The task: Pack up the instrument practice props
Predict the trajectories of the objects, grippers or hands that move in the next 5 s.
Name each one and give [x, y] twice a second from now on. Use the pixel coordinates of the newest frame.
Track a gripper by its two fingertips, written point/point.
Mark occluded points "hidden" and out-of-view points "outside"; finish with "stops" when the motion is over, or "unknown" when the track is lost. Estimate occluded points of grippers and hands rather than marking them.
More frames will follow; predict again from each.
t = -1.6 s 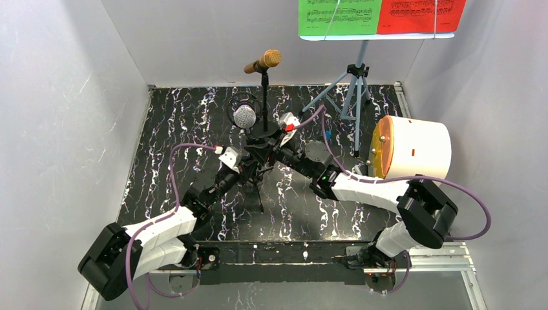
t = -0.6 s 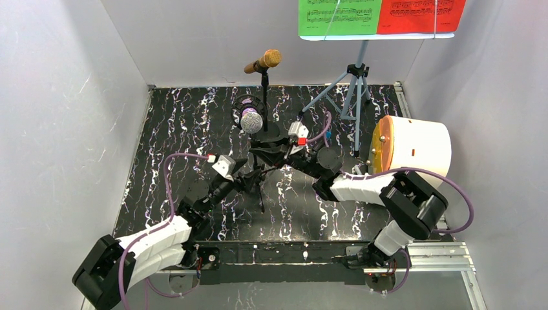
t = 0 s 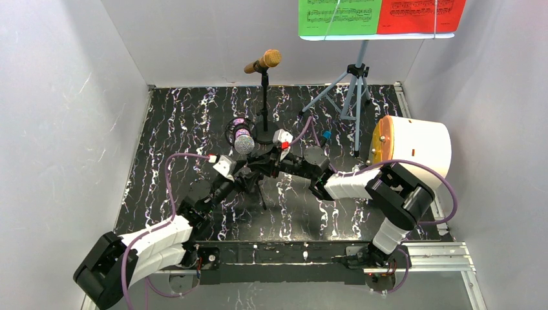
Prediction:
purple glitter microphone: [242, 136] [245, 136] [248, 135] [251, 134] [253, 134] [255, 134] [256, 137] [259, 141] [269, 146] [283, 156] [292, 165]
robot's left gripper: [249, 162]/[260, 170] [247, 162]/[258, 169] [245, 160]/[257, 166] [243, 148]/[255, 150] [248, 142]/[254, 143] [253, 143]/[256, 143] [253, 143]/[254, 143] [246, 140]/[247, 140] [245, 138]/[246, 138] [242, 142]/[251, 140] [242, 143]/[257, 143]
robot's right gripper: [248, 162]/[250, 158] [250, 164]/[253, 157] [257, 166]/[265, 148] [262, 166]/[271, 140] [252, 155]/[259, 127] [245, 152]/[248, 128] [246, 150]/[249, 131] [253, 159]/[254, 139] [266, 165]/[267, 144] [275, 168]/[278, 148] [278, 159]/[288, 146]

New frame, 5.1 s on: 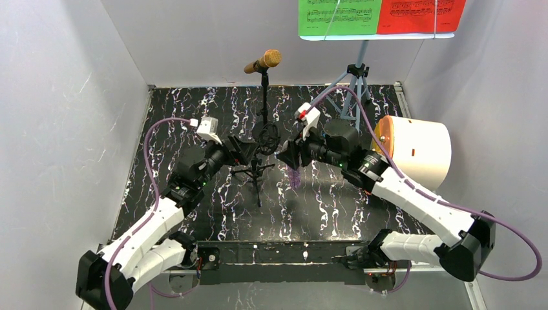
purple glitter microphone: [294, 168] [288, 171] [281, 177] [277, 181] [275, 183] [242, 166] [205, 164] [178, 170] [168, 175] [164, 177] [162, 177]
robot's left gripper: [241, 141]/[257, 142] [251, 150]/[265, 158] [267, 164]/[277, 174] [276, 173]/[284, 181] [280, 179]/[284, 184] [247, 162]/[255, 167] [190, 152]/[199, 152] [172, 166]/[180, 165] [165, 179]/[173, 177] [157, 177]/[175, 173] [157, 178]/[176, 171]
robot's right gripper: [277, 155]/[288, 144] [276, 153]/[287, 147] [272, 153]/[281, 151] [270, 157]/[277, 155] [269, 157]/[276, 155] [289, 154]/[304, 144] [316, 157]/[337, 145] [324, 158]/[346, 146] [322, 159]/[345, 147] [328, 156]/[352, 146] [329, 156]/[352, 146]

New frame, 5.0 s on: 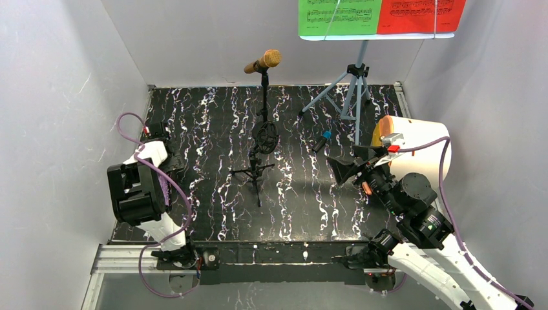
black tripod microphone stand with shock mount: [259, 160] [259, 160] [259, 160] [259, 160] [259, 160] [259, 160] [259, 158] [228, 136] [181, 119] [161, 112] [156, 111]
robot's left gripper: [156, 178]/[176, 171] [155, 179]/[177, 171] [172, 149]/[196, 141] [222, 164]/[241, 167] [242, 159]/[254, 173] [255, 160]/[261, 171] [261, 162]/[262, 165] [236, 131]/[239, 133] [163, 121]/[167, 120] [147, 107]/[150, 107] [151, 112]/[154, 112]
robot's right gripper: [329, 156]/[352, 146] [326, 157]/[350, 147] [327, 157]/[350, 147] [327, 158]/[351, 147] [327, 159]/[350, 148] [327, 160]/[350, 148] [326, 160]/[349, 148] [325, 160]/[348, 148] [323, 161]/[346, 149] [319, 165]/[341, 150] [315, 166]/[336, 151]

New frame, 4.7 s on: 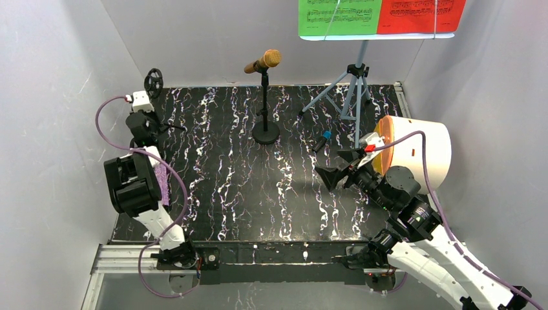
gold microphone on round-base stand: [265, 97] [265, 97] [265, 97] [265, 97] [265, 97] [265, 97] [265, 97] [270, 108] [279, 128] [284, 151] [285, 156]
robot's left gripper: [150, 110]/[153, 109] [145, 117]/[160, 113] [131, 115]/[151, 105] [169, 118]/[189, 109] [205, 133]/[227, 132] [203, 151]/[226, 154] [207, 156]/[230, 160] [216, 152]/[237, 158] [237, 147]/[255, 159] [259, 153]/[277, 170] [268, 164]/[283, 181]
robot's right gripper: [316, 166]/[337, 151] [315, 167]/[336, 152] [308, 165]/[328, 150] [290, 158]/[310, 145] [274, 134]/[294, 124] [257, 105]/[275, 96] [260, 100]/[268, 95] [263, 108]/[266, 106] [273, 133]/[275, 131] [278, 156]/[279, 154] [278, 159]/[280, 156]

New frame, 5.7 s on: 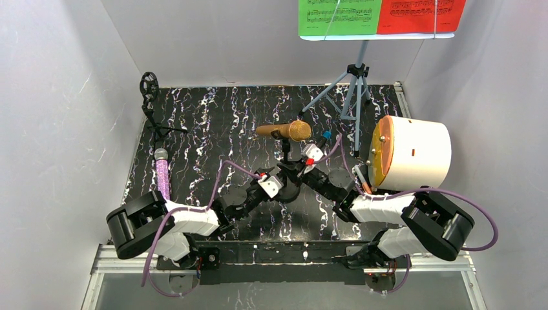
robot's left gripper: [277, 170]/[285, 179] [281, 173]/[283, 176] [282, 174]/[284, 175] [284, 172]/[285, 171] [282, 172]/[283, 169] [277, 164]/[278, 159] [272, 167]/[274, 162] [271, 166]/[276, 162] [277, 166]/[279, 164] stops

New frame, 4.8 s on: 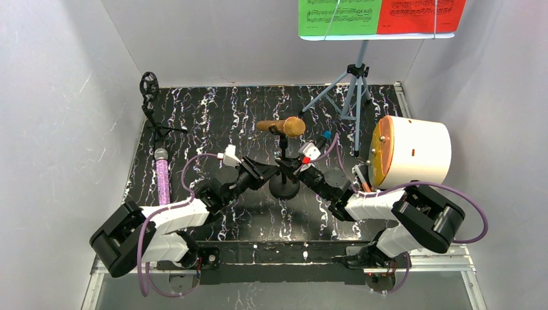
robot's left gripper: [277, 169]/[278, 167] [276, 169]/[276, 168] [276, 170]/[276, 167] [264, 170]/[272, 168] [266, 169]/[277, 181] [270, 168]/[278, 180] [274, 169]/[279, 178] [277, 169]/[280, 175] [277, 172]/[278, 173] stops

